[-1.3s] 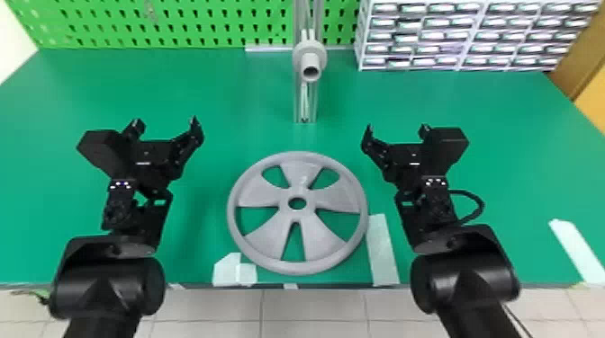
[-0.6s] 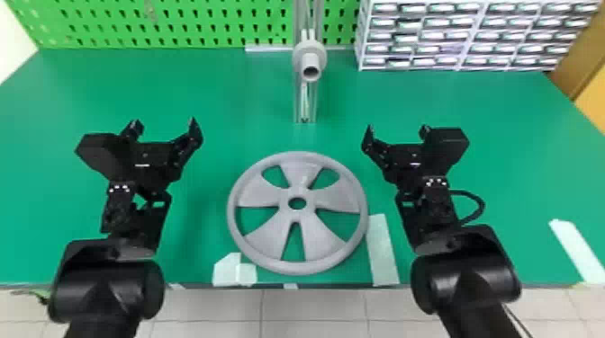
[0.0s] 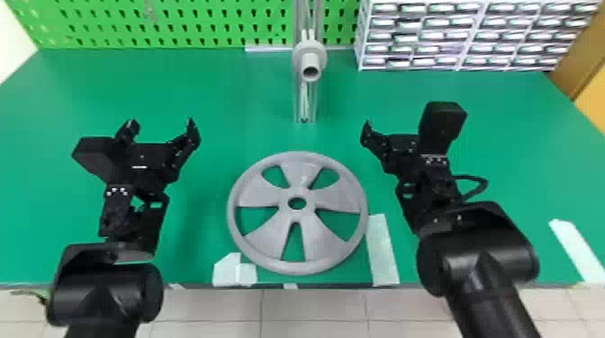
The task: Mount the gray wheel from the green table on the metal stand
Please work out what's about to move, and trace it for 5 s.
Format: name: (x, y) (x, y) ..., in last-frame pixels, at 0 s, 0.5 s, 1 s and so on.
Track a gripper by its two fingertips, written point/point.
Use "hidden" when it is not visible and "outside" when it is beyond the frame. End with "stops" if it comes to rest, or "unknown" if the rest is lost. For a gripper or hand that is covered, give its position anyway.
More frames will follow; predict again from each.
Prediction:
robot's left gripper: (135, 116)/(189, 115) (135, 114)/(189, 113) (136, 111)/(191, 112) (138, 110)/(192, 111) (140, 109)/(195, 110) (143, 108)/(198, 110) (148, 106)/(203, 110) (151, 104)/(206, 108) (151, 100)/(206, 105) stops
robot's right gripper: (373, 119)/(425, 121) (358, 128)/(408, 130) (349, 152)/(396, 152) (347, 164)/(393, 165) (349, 178)/(395, 178) (350, 193)/(395, 193) (347, 205)/(391, 205) (344, 203)/(388, 202) (339, 206)/(381, 204) (338, 207)/(369, 205) (342, 207)/(363, 205)

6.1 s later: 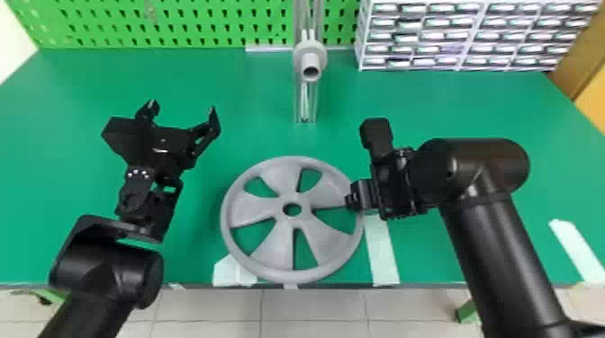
gray five-spoke wheel: (292, 217) (295, 209) (298, 201) (302, 193) (304, 185) (306, 176) (306, 169) (305, 161) (304, 148) (305, 137) (306, 127)
robot's left gripper: (157, 97)/(212, 103) (154, 100)/(209, 104) (149, 109)/(206, 107) (152, 131)/(208, 128) (153, 141)/(210, 137) (148, 141)/(206, 135) (145, 141)/(203, 135) (145, 143)/(203, 136) (145, 144)/(203, 137) (151, 146)/(208, 139) (160, 146)/(216, 139)
robot's right gripper: (351, 203)/(357, 202) (361, 197)/(367, 197) (360, 188)/(367, 188) (362, 182)/(368, 181) (364, 175)/(371, 175) (368, 165)/(375, 165) (372, 157)/(379, 156) (372, 150)/(380, 149) (376, 135)/(383, 134) (383, 122)/(392, 122) (384, 114)/(393, 113)

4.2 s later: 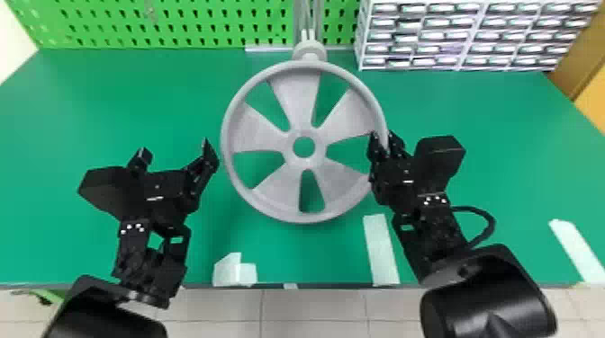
gray five-spoke wheel: (304, 143) (305, 133) (306, 124) (308, 115) (309, 107) (308, 99) (303, 92) (302, 88) (303, 85) (303, 83) (308, 81)
robot's left gripper: (147, 145)/(204, 137) (153, 147)/(209, 139) (166, 146)/(221, 139) (182, 144)/(235, 138) (193, 143)/(243, 136) (202, 137)/(250, 131) (199, 127)/(247, 122) (198, 115)/(245, 111) (210, 108)/(245, 103) (223, 98)/(249, 94) (235, 92)/(249, 90)
robot's right gripper: (378, 129)/(386, 129) (386, 118)/(395, 118) (384, 111)/(393, 111) (385, 105)/(393, 104) (391, 99)/(399, 99) (390, 91)/(399, 90) (384, 84)/(393, 83) (389, 77)/(398, 76) stops

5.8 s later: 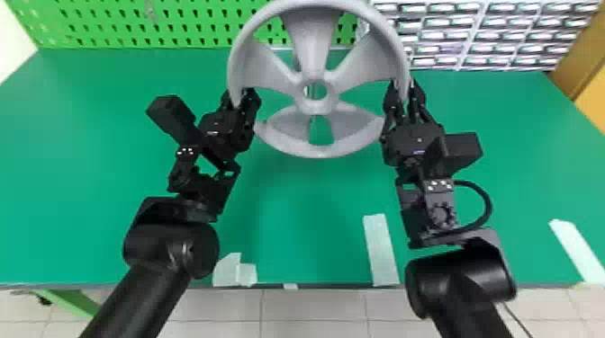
gray five-spoke wheel: (318, 77) (315, 73) (312, 68) (312, 65) (314, 61) (314, 60) (310, 64) stops
robot's left gripper: (243, 78)/(254, 77) (242, 74)/(253, 73) (240, 67)/(251, 66) (241, 65)/(252, 64) (243, 65)/(254, 64) (238, 63)/(250, 63) (235, 68)/(246, 68) (233, 76)/(244, 76) (233, 75)/(244, 75) stops
robot's right gripper: (402, 73)/(411, 72) (399, 69)/(408, 68) (394, 63)/(403, 62) (392, 61)/(401, 60) (395, 53)/(404, 53) (398, 50)/(407, 49) (392, 53)/(401, 52) (386, 59)/(394, 58) stops

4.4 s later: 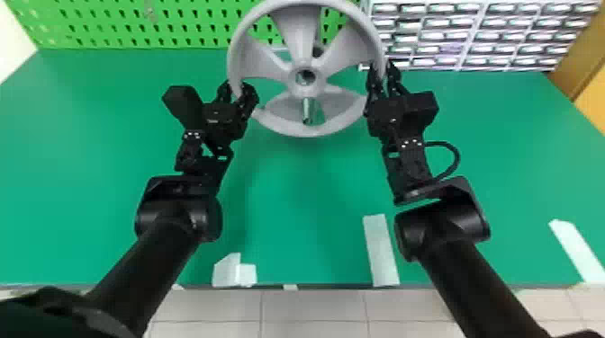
robot's left gripper: (231, 74)/(242, 74) (230, 73)/(240, 72) (230, 71)/(241, 71) (231, 68)/(242, 68) (227, 66)/(238, 66) (231, 73)/(241, 72) (227, 67)/(237, 67) (224, 60)/(235, 60) (218, 62)/(229, 61) (223, 63)/(237, 63) (211, 63)/(233, 62)
robot's right gripper: (387, 52)/(395, 51) (388, 55)/(395, 54) (387, 55)/(394, 53) (384, 51)/(391, 50) (380, 49)/(387, 48) (374, 56)/(380, 55) (371, 55)/(378, 54) (366, 55)/(373, 54) (367, 60)/(374, 58) (366, 63)/(378, 60) (363, 62)/(380, 58)

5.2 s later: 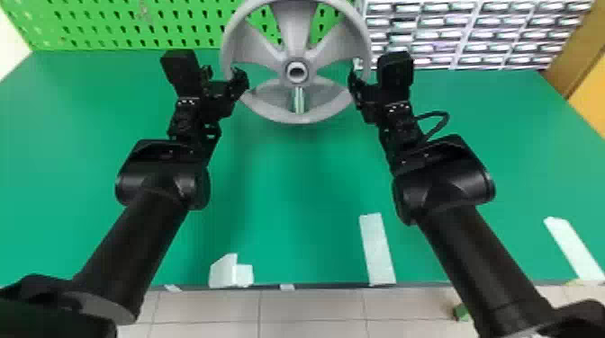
robot's left gripper: (209, 62)/(235, 62) (201, 66)/(244, 66) (199, 67)/(248, 68) (202, 64)/(251, 67) (209, 61)/(259, 64) (209, 65)/(256, 68) (208, 67)/(253, 69) (209, 67)/(254, 70) (196, 75)/(243, 77) (181, 87)/(229, 89) (169, 95)/(216, 99)
robot's right gripper: (359, 63)/(386, 57) (350, 70)/(397, 59) (348, 73)/(400, 60) (347, 74)/(401, 61) (349, 74)/(402, 62) (352, 71)/(405, 60) (352, 69)/(405, 60) (354, 74)/(407, 67) (360, 83)/(414, 78) (365, 88)/(420, 84) (369, 94)/(424, 89)

